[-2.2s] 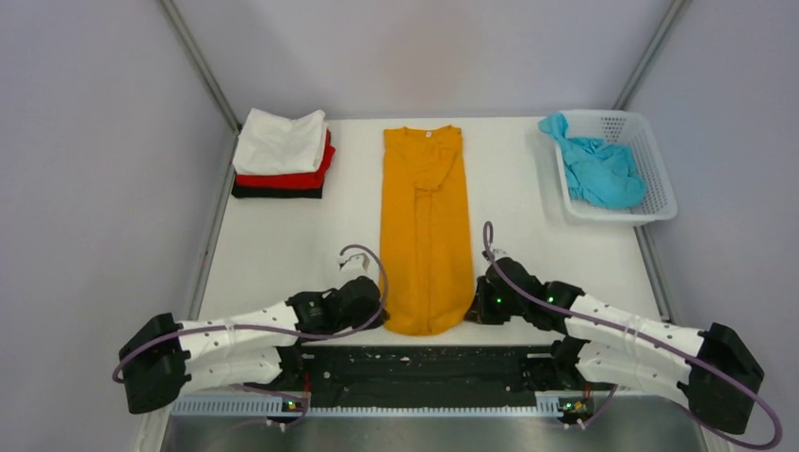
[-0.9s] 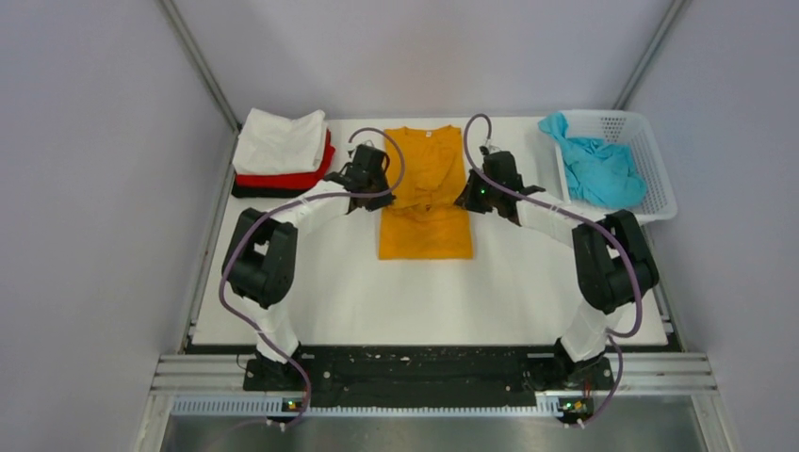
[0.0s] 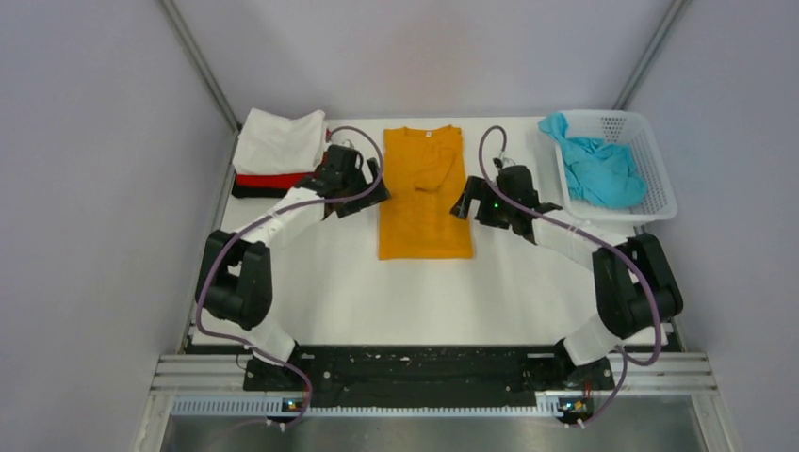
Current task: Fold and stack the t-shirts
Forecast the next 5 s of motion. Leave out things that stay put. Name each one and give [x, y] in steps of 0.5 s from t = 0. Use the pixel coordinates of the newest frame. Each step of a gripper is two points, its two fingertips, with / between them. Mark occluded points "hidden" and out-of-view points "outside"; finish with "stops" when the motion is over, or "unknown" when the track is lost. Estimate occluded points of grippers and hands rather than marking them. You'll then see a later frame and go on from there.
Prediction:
orange t-shirt: [426, 194] [426, 194] [426, 194] [426, 195] [428, 231] [429, 246] [429, 239] [428, 233] [428, 229] stops
robot's left gripper: [360, 209]/[390, 197] [366, 259]/[390, 249] [379, 256]/[387, 253] [387, 254]/[387, 254] [380, 297]/[380, 297] [373, 269]/[373, 269] [375, 223]/[375, 223] [382, 198]/[382, 198] [387, 187]/[388, 187] [372, 186]/[402, 177] [374, 215]/[402, 208]
robot's right gripper: [452, 211]/[481, 217] [456, 245]/[483, 254] [459, 248]/[475, 254] [466, 256]/[467, 256] [475, 302]/[475, 302] [479, 279]/[479, 279] [480, 237]/[481, 237] [478, 214]/[478, 214] [474, 203]/[474, 204] [467, 183]/[492, 195] [476, 209]/[501, 220]

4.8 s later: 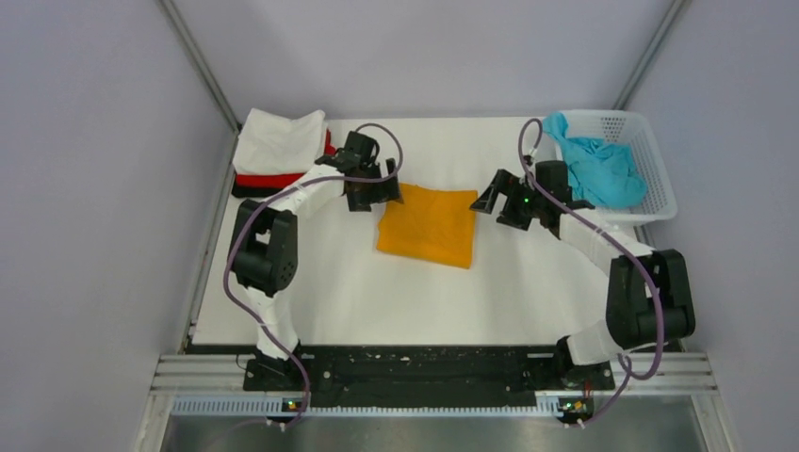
orange t-shirt: [428, 225] [430, 226] [424, 225] [389, 203] [348, 163] [329, 139] [319, 129] [308, 140] [298, 142] stops
robot's left gripper: [372, 209]/[401, 201] [388, 217]/[403, 213] [403, 214]/[403, 214] [358, 184]/[358, 184] [331, 135]/[331, 135] [320, 109]/[321, 110] [303, 87]/[303, 87] [277, 105]/[278, 105] [260, 120]/[260, 120] [236, 115]/[269, 112] [236, 118]/[271, 104]
robot's right gripper: [472, 206]/[496, 218] [485, 210]/[512, 219] [493, 215]/[522, 225] [502, 213]/[534, 223] [505, 213]/[538, 222] [506, 213]/[539, 223] [506, 214]/[539, 224] [508, 218]/[541, 228] [508, 221]/[542, 232] [508, 224]/[541, 234] [514, 219]/[548, 230]

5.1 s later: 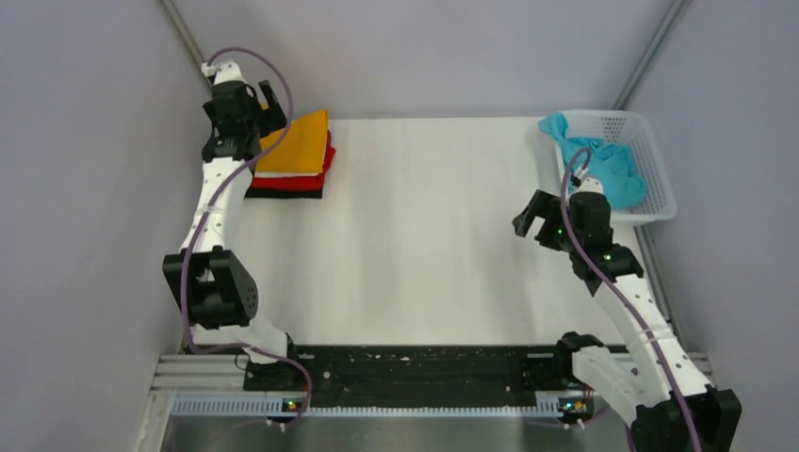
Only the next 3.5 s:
robot's left gripper: [241, 126]/[276, 113] [264, 106]/[295, 98] [257, 120]/[284, 112] [254, 127]/[280, 116] [244, 138]/[264, 120] [221, 123]/[246, 103] [282, 117]/[315, 102] [327, 238]/[362, 231]
robot's right gripper: [516, 220]/[550, 231] [521, 222]/[556, 234] [524, 217]/[558, 231] [523, 216]/[557, 230] [525, 214]/[559, 228] [523, 213]/[558, 226] [527, 219]/[561, 232] [529, 234]/[563, 248]

